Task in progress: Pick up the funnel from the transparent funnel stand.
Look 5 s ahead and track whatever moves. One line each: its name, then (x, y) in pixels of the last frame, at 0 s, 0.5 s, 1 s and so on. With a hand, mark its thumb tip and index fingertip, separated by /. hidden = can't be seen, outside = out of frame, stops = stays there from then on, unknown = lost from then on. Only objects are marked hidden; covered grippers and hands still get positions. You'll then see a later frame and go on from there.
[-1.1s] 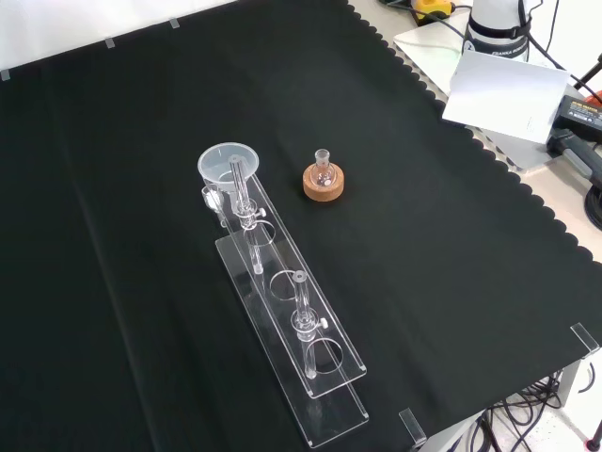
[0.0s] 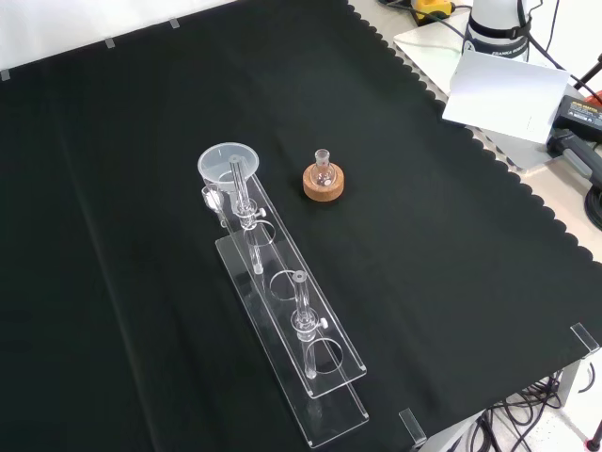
five-fingered robot hand: outside outside outside (273, 73)/(191, 63) (277, 106)/(186, 96) (279, 145)/(186, 146) (280, 162)/(185, 168) (280, 171)/(185, 180) (273, 169)/(182, 178) (269, 166)/(179, 176) (267, 168)/(177, 178)

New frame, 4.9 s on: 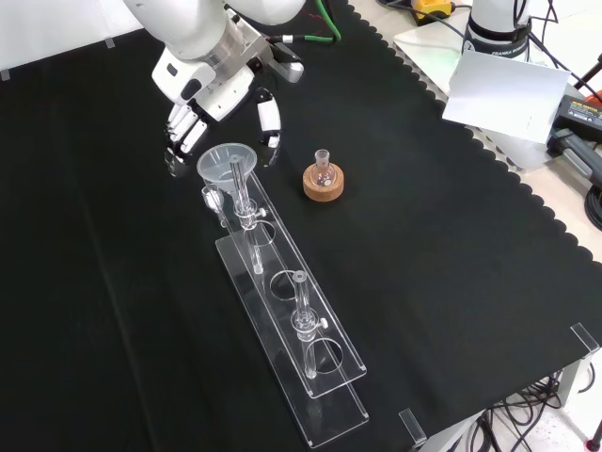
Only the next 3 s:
translucent plastic funnel: (228, 172) (228, 172) (227, 172) (232, 170) (237, 167) (240, 140) (241, 92)
five-fingered robot hand: (266, 165)/(177, 175) (269, 179)/(180, 188) (264, 170)/(173, 178) (266, 176)/(188, 182) (267, 181)/(202, 187) (269, 158)/(204, 152) (270, 116)/(201, 101)

